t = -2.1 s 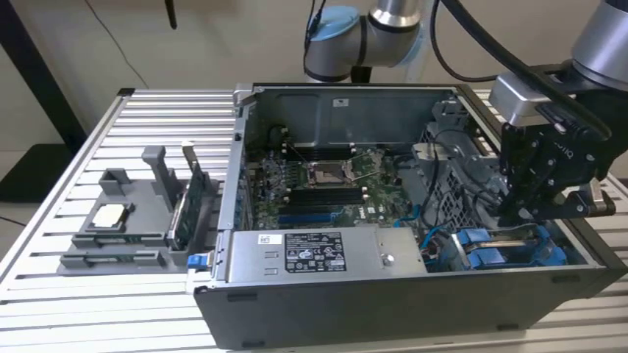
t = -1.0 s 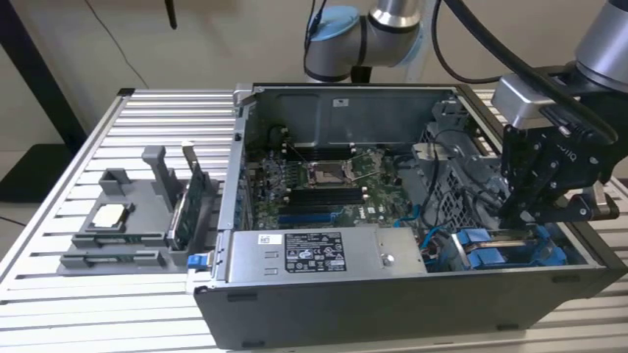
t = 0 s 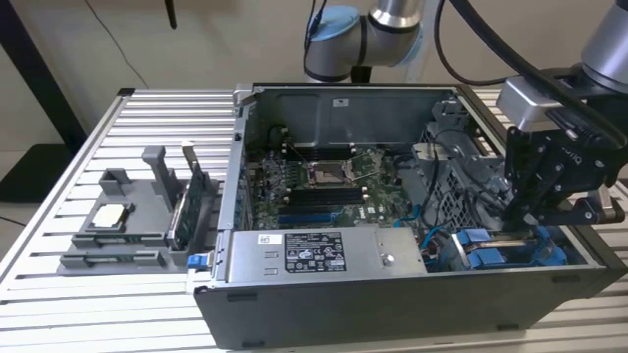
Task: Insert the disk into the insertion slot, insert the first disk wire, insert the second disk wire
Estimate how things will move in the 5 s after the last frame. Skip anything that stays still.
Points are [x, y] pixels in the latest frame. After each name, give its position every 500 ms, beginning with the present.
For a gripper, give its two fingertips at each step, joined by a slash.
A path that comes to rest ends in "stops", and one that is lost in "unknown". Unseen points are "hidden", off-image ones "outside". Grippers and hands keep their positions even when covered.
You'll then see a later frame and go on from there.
gripper: [511, 219]/[516, 226] [516, 223]/[520, 230] [520, 227]/[525, 234] [520, 228]/[525, 235] [520, 228]/[525, 235] [519, 229]/[524, 236] [523, 229]/[528, 236] [522, 227]/[527, 233] [518, 220]/[523, 226] [516, 214]/[520, 221] [515, 214]/[520, 220]

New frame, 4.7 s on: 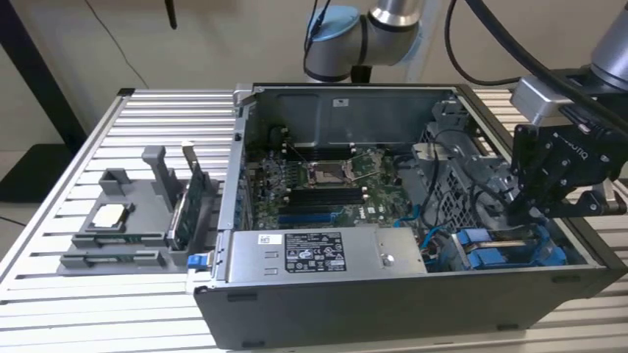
gripper: [515, 214]/[520, 220] [516, 214]/[520, 220] [516, 214]/[520, 220] [515, 213]/[520, 219] [516, 211]/[520, 217] [518, 214]/[522, 220] [516, 219]/[521, 225] [518, 220]/[523, 226] [519, 222]/[523, 228] [518, 224]/[522, 230] [515, 227]/[520, 233]

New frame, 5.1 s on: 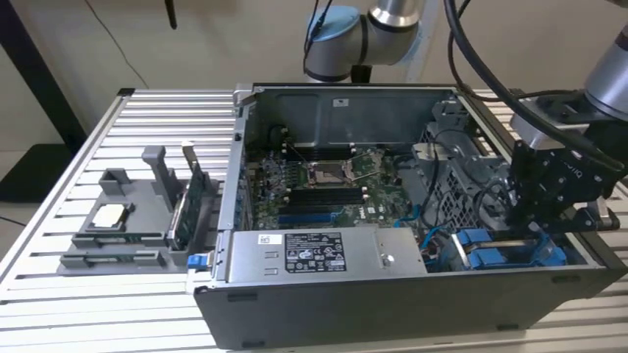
gripper: [515, 227]/[520, 234] [513, 225]/[521, 236] [516, 220]/[524, 232] [526, 208]/[534, 220] [528, 205]/[537, 217] [528, 205]/[537, 217] [528, 205]/[537, 217] [530, 202]/[539, 214] [531, 199]/[540, 211] [532, 196]/[541, 208] [534, 194]/[543, 205]

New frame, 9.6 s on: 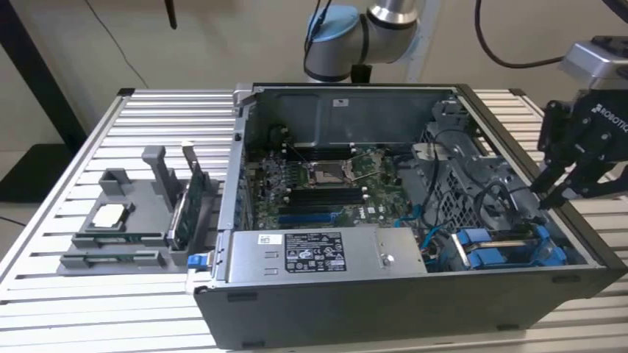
gripper: [538, 191]/[550, 205] [539, 191]/[551, 205] [541, 191]/[553, 205] [542, 191]/[555, 205] [540, 194]/[552, 208] [535, 189]/[546, 203] [535, 184]/[546, 199] [536, 181]/[546, 195] stops

